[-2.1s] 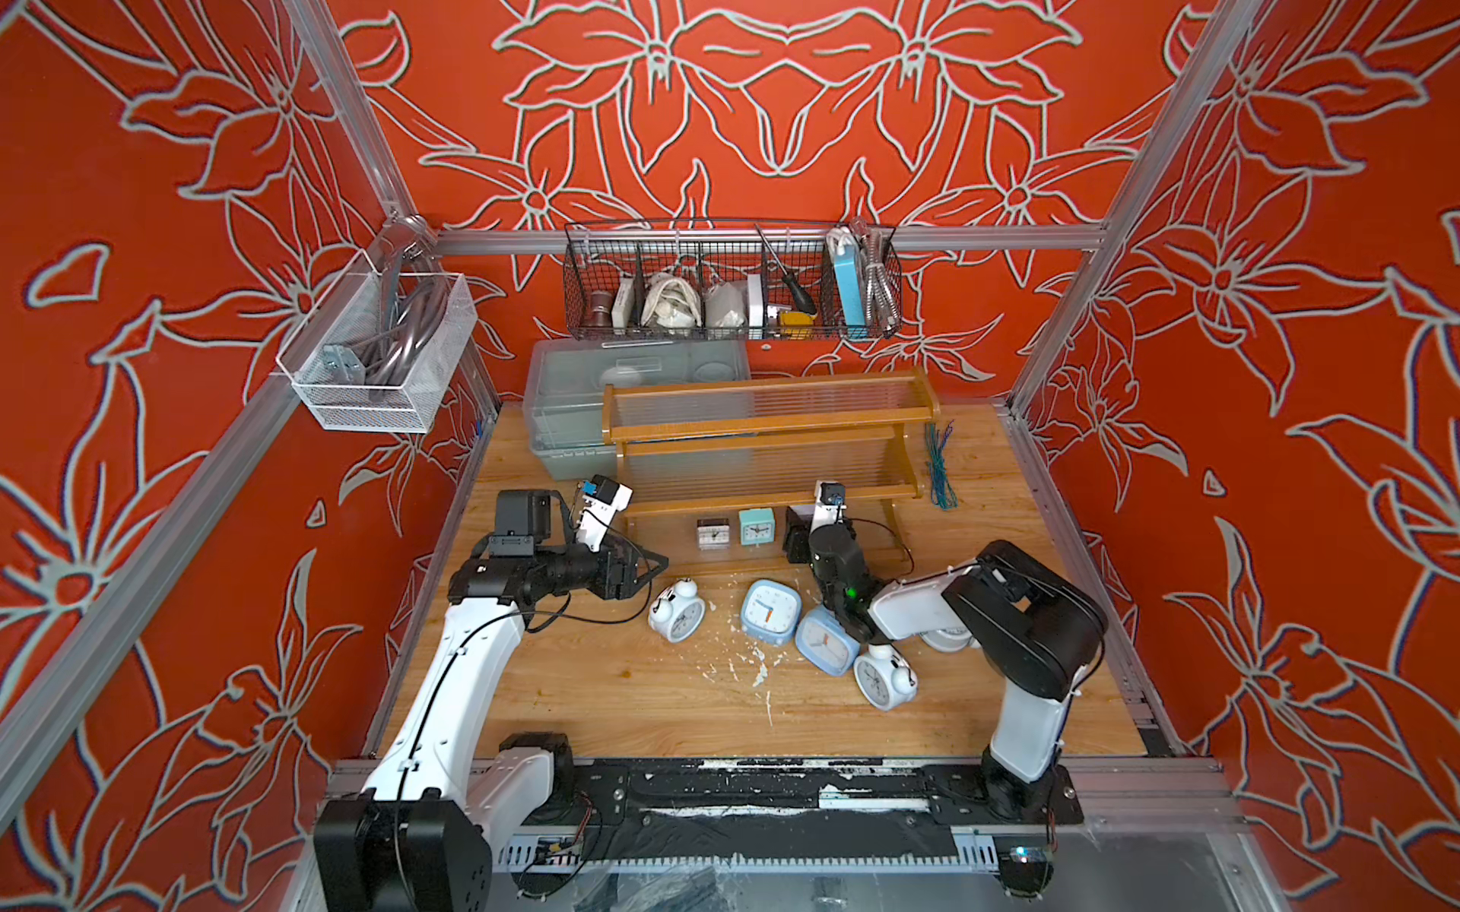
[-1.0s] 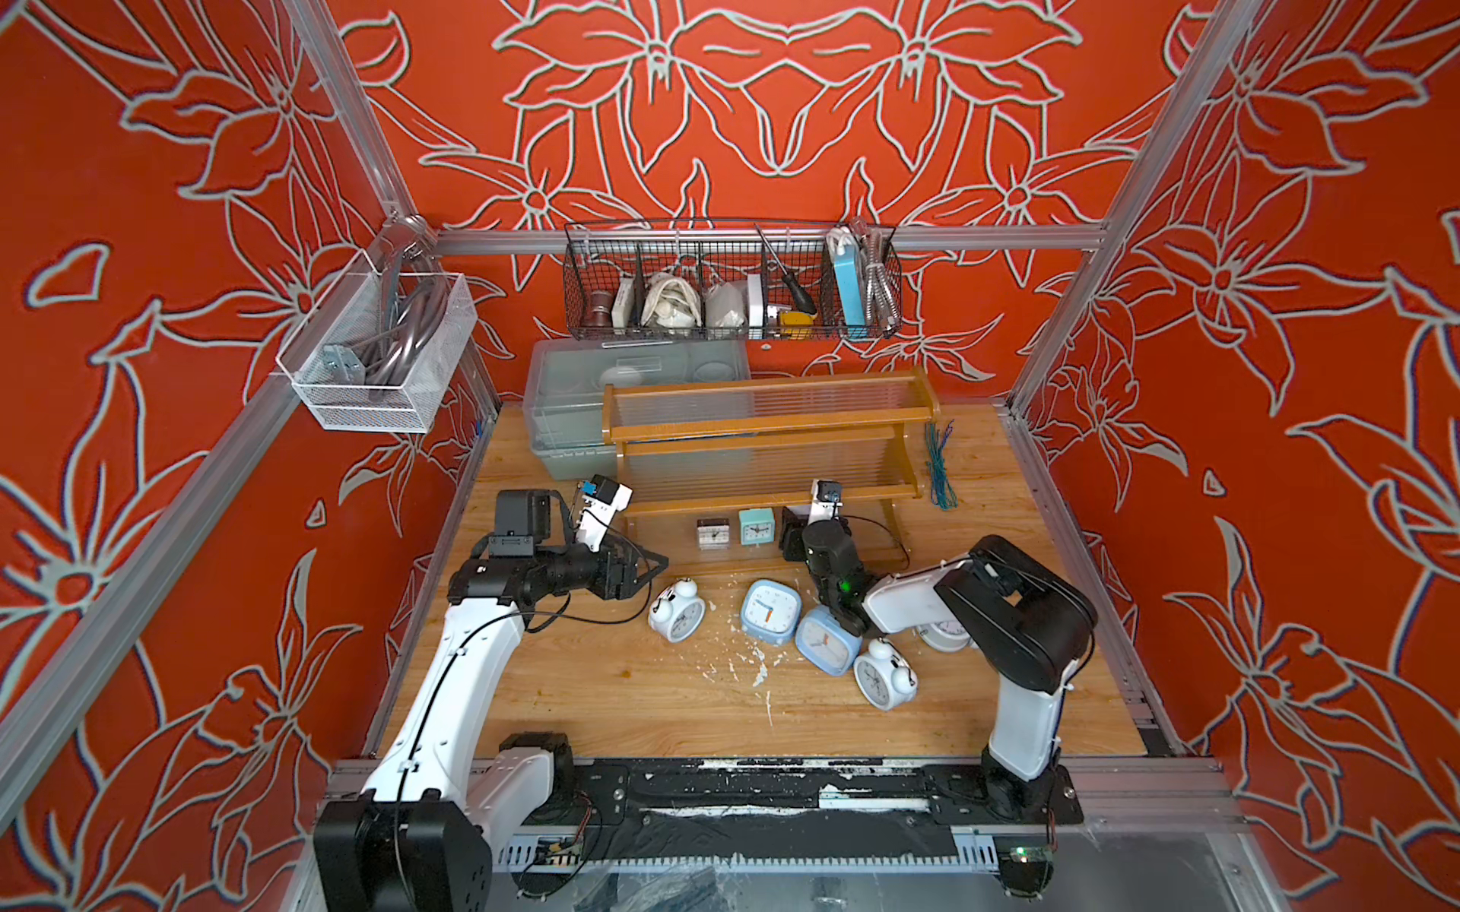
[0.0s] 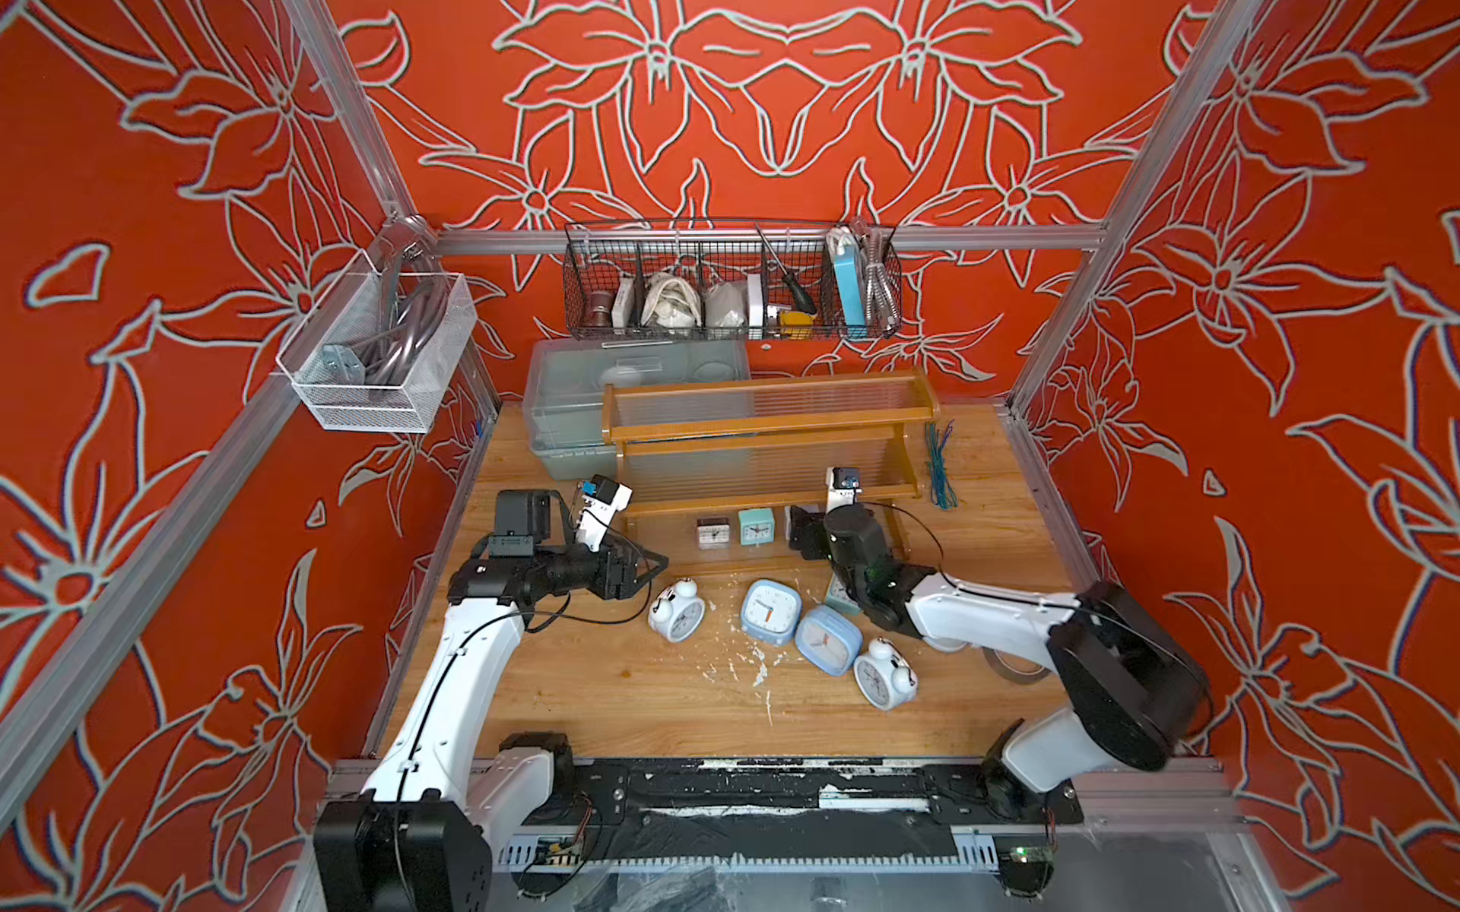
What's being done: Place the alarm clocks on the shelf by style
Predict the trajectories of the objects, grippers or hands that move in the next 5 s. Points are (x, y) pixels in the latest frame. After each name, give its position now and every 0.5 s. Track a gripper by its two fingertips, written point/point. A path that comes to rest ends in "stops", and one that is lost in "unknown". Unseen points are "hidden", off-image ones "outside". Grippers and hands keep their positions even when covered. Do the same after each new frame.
small mint square alarm clock: (844, 591) (844, 591) (844, 591) (844, 591) hidden hidden hidden (848, 545) (820, 545) (791, 563) (776, 567)
robot's left gripper: (641, 550)/(665, 562) (641, 551)/(666, 562) (641, 551)/(665, 562) (642, 550)/(666, 563) (643, 551)/(666, 564) (643, 551)/(666, 564) (643, 551)/(667, 564) (664, 558)/(686, 574) (687, 550)/(708, 568) (723, 572)/(743, 591) (728, 576)/(748, 594)
robot's right gripper: (794, 507)/(840, 506) (851, 551)/(902, 552) (853, 573)/(903, 590) (836, 580)/(886, 602) (831, 587)/(879, 608) (849, 587)/(883, 602) (859, 554)/(893, 567) (838, 545)/(869, 553) (809, 551)/(839, 544) (778, 581)/(805, 555) (764, 588)/(791, 558)

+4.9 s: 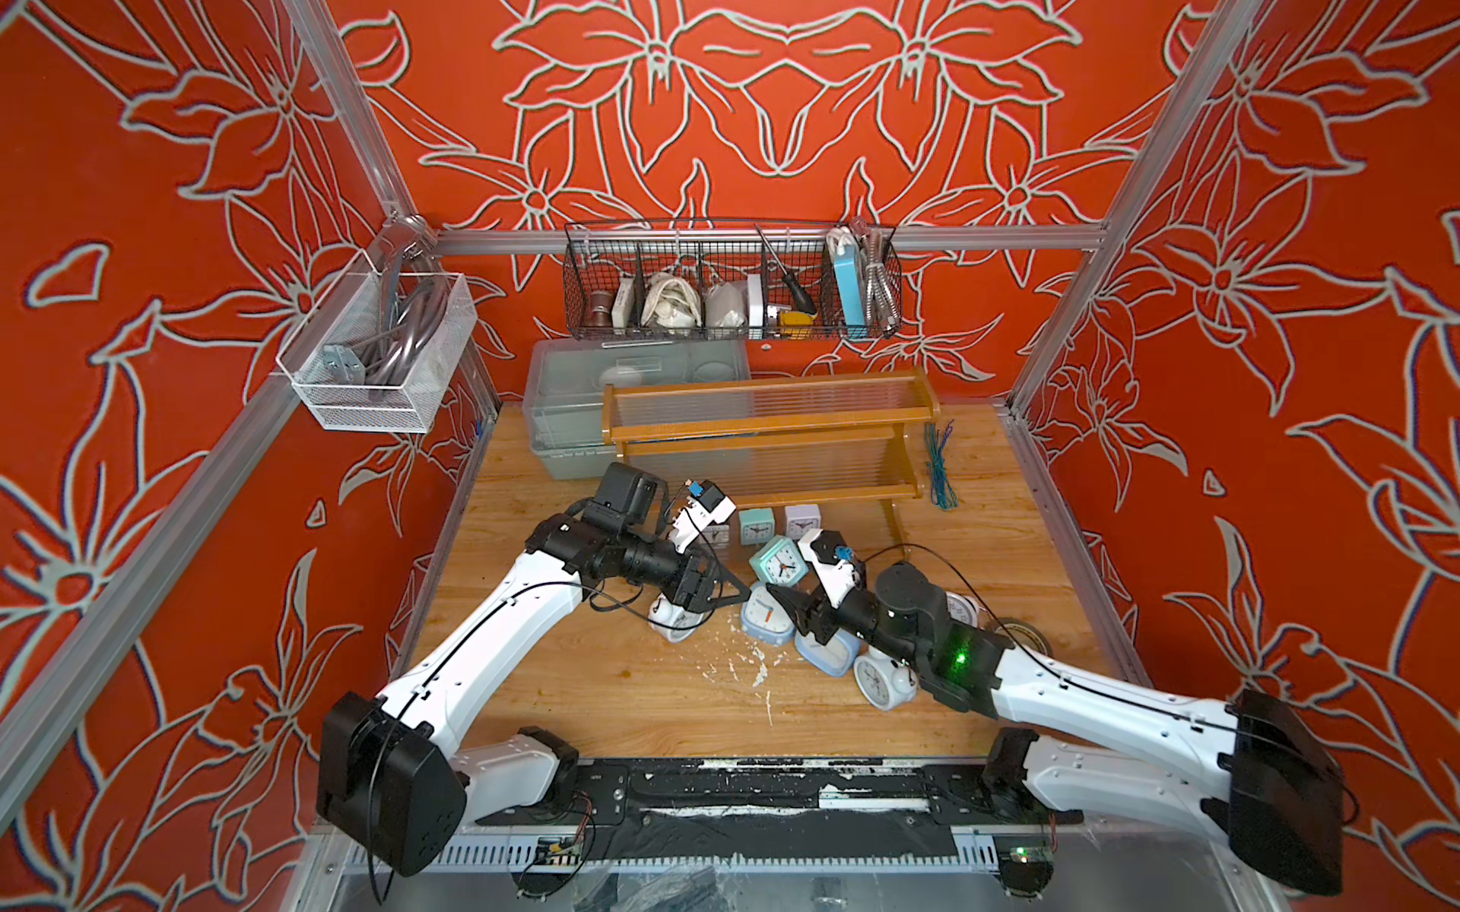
small mint square alarm clock: (780, 563) (766, 579) (754, 595) (748, 605) (745, 604) (742, 577) (753, 536) (764, 515) (769, 511) stops
robot's left gripper: (728, 577)/(748, 595) (728, 574)/(748, 592) (732, 581)/(752, 598) (735, 589)/(750, 600) (735, 593)/(746, 600) (728, 568)/(738, 581) (739, 525)/(750, 540) (752, 500)/(761, 517) stops
robot's right gripper: (768, 584)/(795, 555) (754, 603)/(779, 571) (742, 618)/(763, 581) (741, 629)/(757, 588) (741, 632)/(758, 587) (756, 621)/(791, 577) (784, 545)/(810, 559) (808, 501)/(803, 541) (794, 496)/(781, 539) stops

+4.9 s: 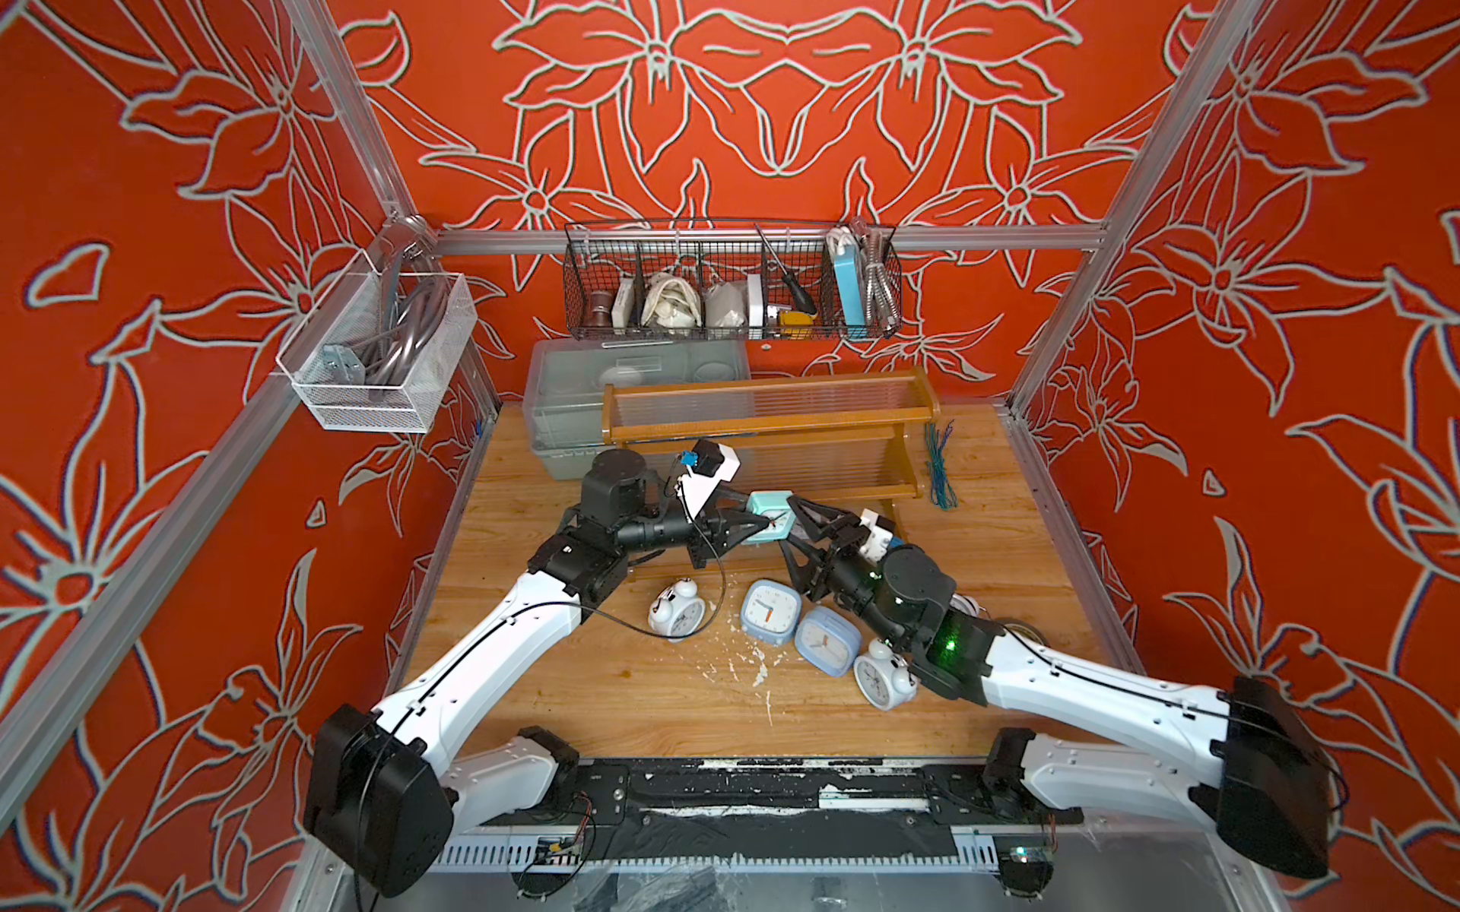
small mint square alarm clock: (769, 515) (805, 527) (830, 545) (847, 543) (853, 540) (853, 536) (849, 524) hidden hidden (855, 520) (855, 520)
robot's left gripper: (758, 504)/(767, 521) (753, 502)/(769, 537) (738, 540)/(755, 575) (732, 564)/(749, 596) (729, 569)/(746, 600) (727, 571)/(745, 602) (726, 570)/(744, 602) (725, 573)/(743, 604) (723, 572)/(742, 602) (724, 572)/(741, 604) (746, 592)/(754, 636)
robot's right gripper: (790, 500)/(779, 532) (822, 503)/(816, 533) (838, 529)/(863, 545) (841, 529)/(877, 525) (846, 527)/(881, 524) (844, 529)/(878, 526) (838, 517)/(872, 514) (842, 511)/(876, 509) (838, 513)/(876, 510) (838, 509)/(885, 505) (841, 536)/(886, 523)

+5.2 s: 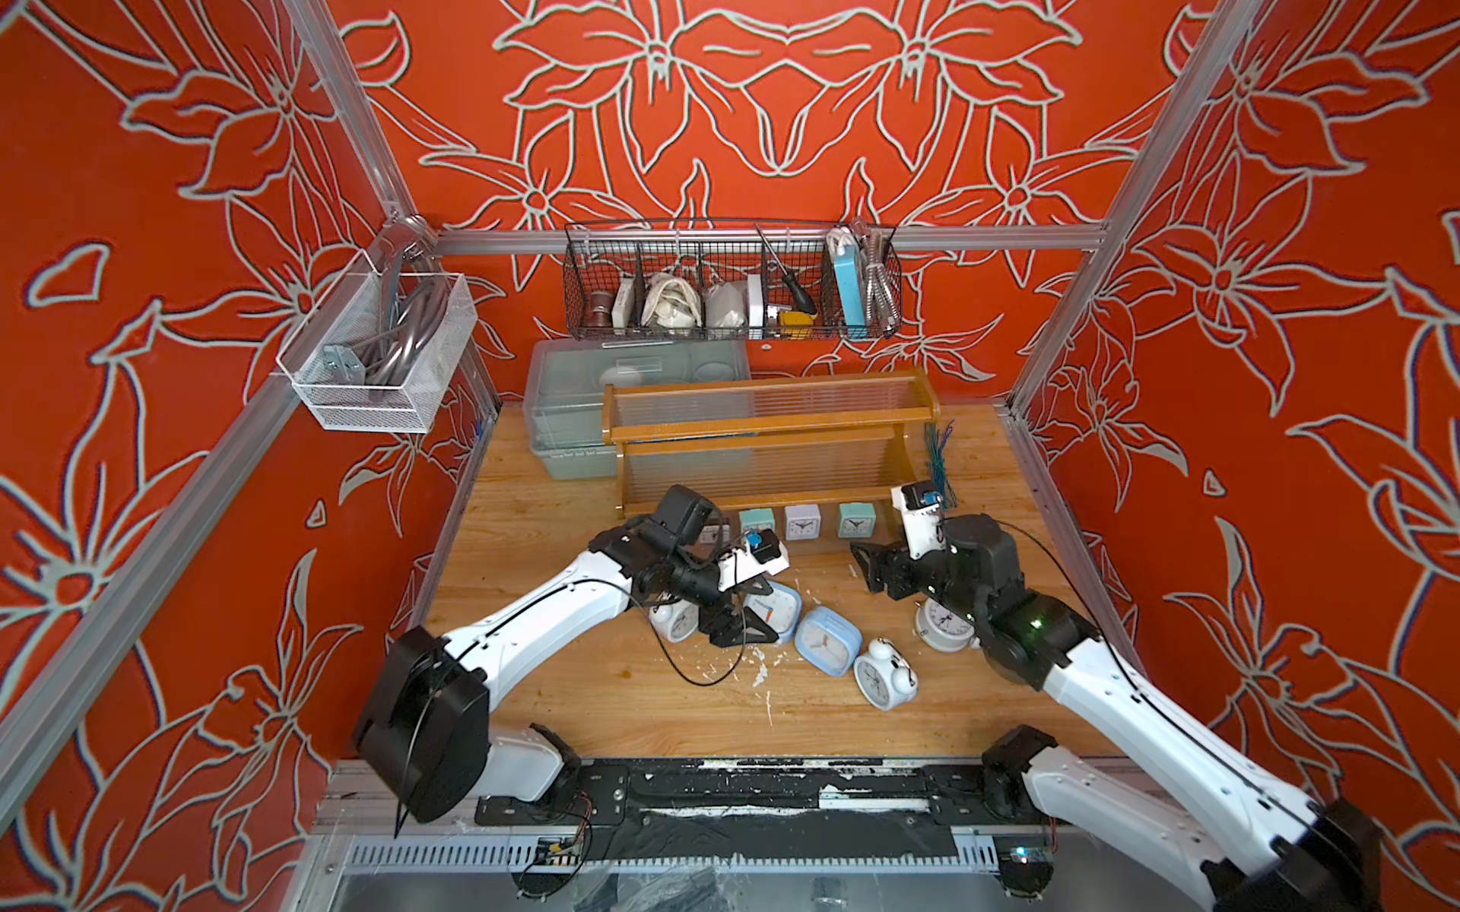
light blue rounded square alarm clock: (828, 641) (828, 641) (828, 641) (828, 641) (825, 644) (820, 651) (793, 634) (762, 636) (752, 644) (751, 644) (756, 623)
robot's left gripper: (770, 593)/(775, 638) (811, 599)/(812, 643) (823, 605)/(824, 648) (829, 608)/(830, 650) (826, 623)/(825, 653) (817, 634)/(815, 656) (791, 607)/(788, 631) (751, 616)/(749, 642) (742, 628)/(742, 654) stops
robot's right gripper: (853, 544)/(897, 529) (869, 560)/(912, 542) (867, 565)/(908, 547) (861, 569)/(904, 550) (861, 572)/(902, 553) (862, 572)/(901, 554) (838, 588)/(867, 565) (797, 619)/(810, 580) (771, 645)/(775, 602) (763, 653)/(765, 616) (761, 647)/(762, 621)

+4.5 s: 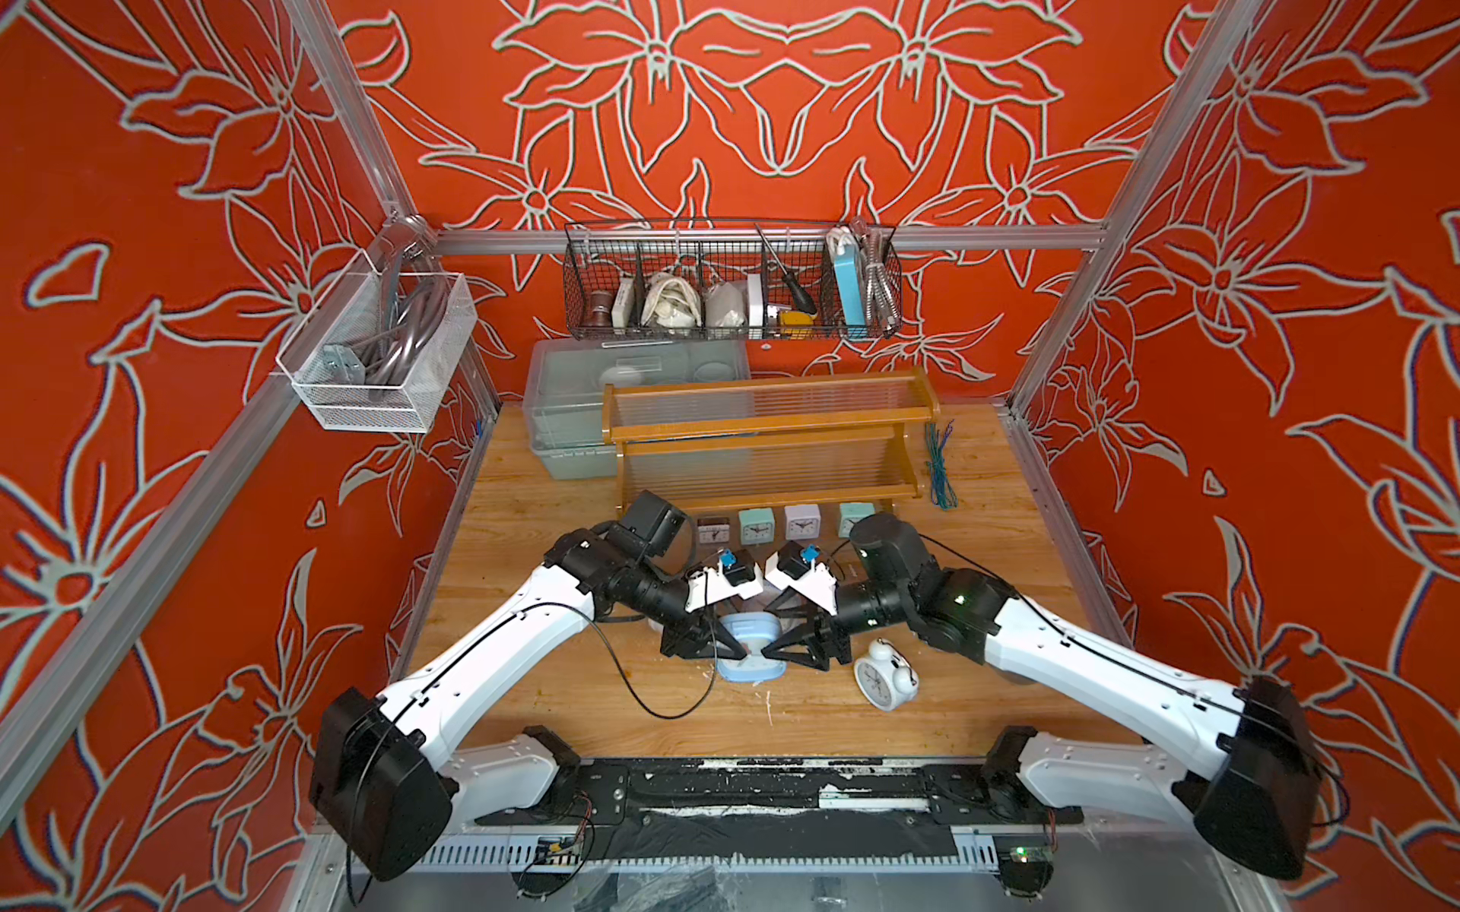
light blue rounded square alarm clock: (751, 645) (756, 625) (761, 604) (744, 551) (721, 491) (711, 475) (706, 472) (716, 490) (723, 499) (723, 508) (716, 517)
robot's left gripper: (743, 628)/(743, 654) (742, 628)/(742, 654) (726, 600)/(731, 638) (689, 574)/(702, 607) (670, 580)/(685, 609) (670, 585)/(685, 612) (669, 588)/(684, 615) (668, 574)/(685, 602) (668, 538)/(688, 570) (678, 517)/(698, 545) (698, 531)/(710, 563)
robot's right gripper: (763, 653)/(766, 616) (761, 647)/(762, 622) (772, 615)/(775, 591) (768, 534)/(773, 513) (732, 480)/(735, 460) (719, 469)/(722, 450) (716, 469)/(719, 450) (727, 489)/(730, 470) (737, 499)/(740, 479) (740, 506)/(739, 487) (735, 512)/(733, 493)

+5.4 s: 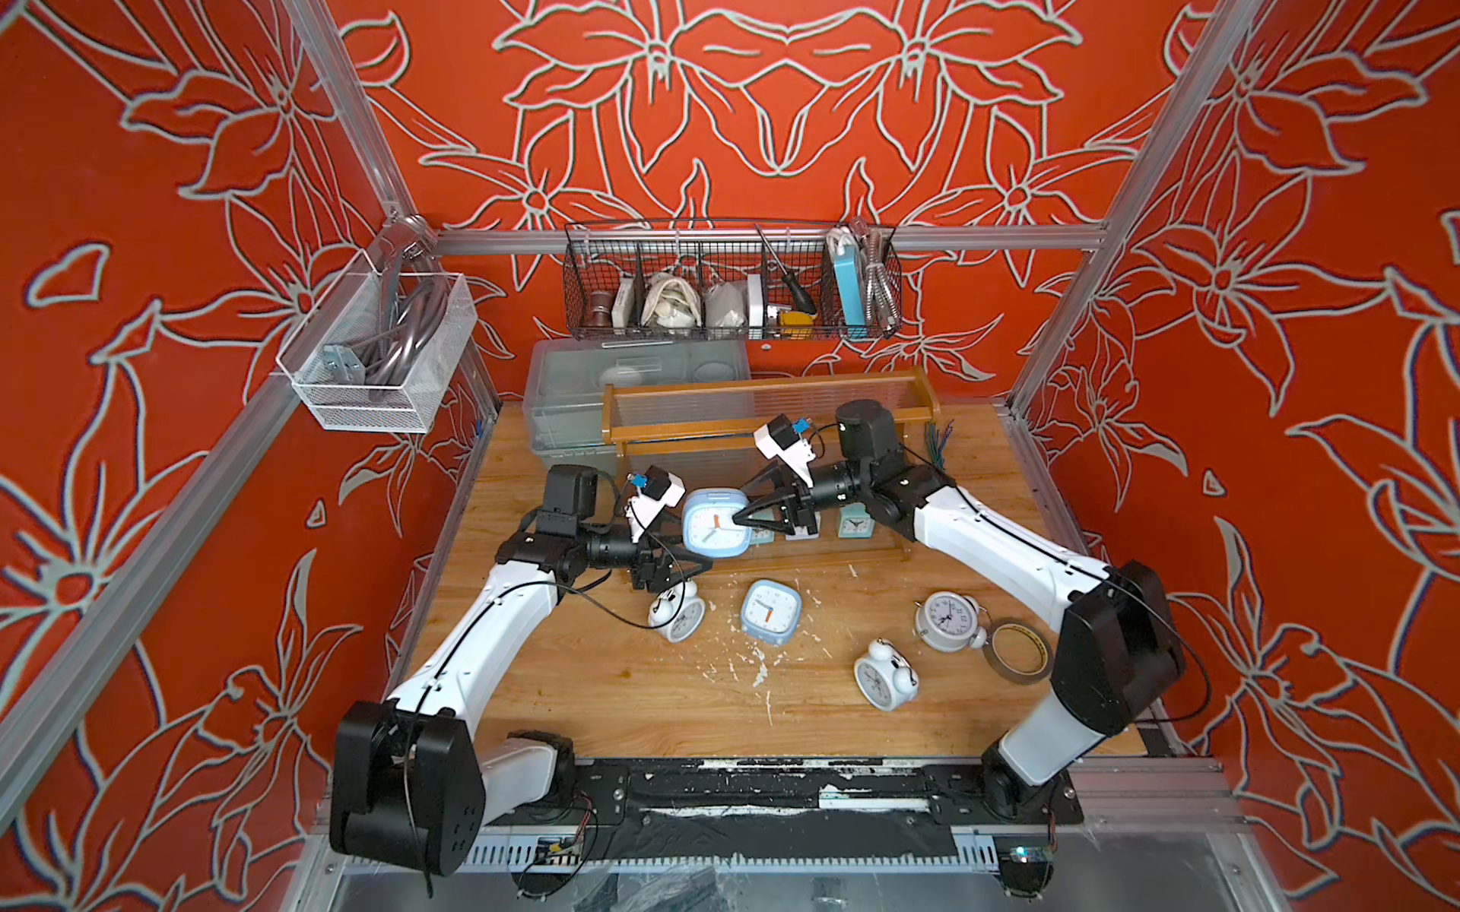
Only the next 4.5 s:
light blue rounded square alarm clock: (716, 522) (714, 524) (709, 518) (707, 515) (706, 515) (705, 515) (705, 515) (728, 497) (700, 578) (672, 659)
light blue rounded square alarm clock: (771, 611) (771, 611) (771, 611) (771, 611) (771, 611) (771, 611) (771, 611) (771, 611) (791, 623) (810, 636)
robot's left gripper: (700, 534)/(710, 563) (701, 537)/(708, 555) (693, 532)/(703, 548) (689, 529)/(701, 545) (689, 531)/(701, 546) (688, 532)/(700, 547) (686, 531)/(700, 549) (673, 522)/(694, 547) (662, 524)/(683, 549) (664, 536)/(683, 562)
robot's right gripper: (734, 519)/(732, 500) (731, 522)/(731, 497) (716, 529)/(751, 498) (704, 516)/(759, 499) (684, 508)/(741, 492) (674, 509)/(732, 494) (676, 507)/(731, 491) (704, 486)/(758, 471) (704, 464)/(750, 451) (702, 484)/(757, 460)

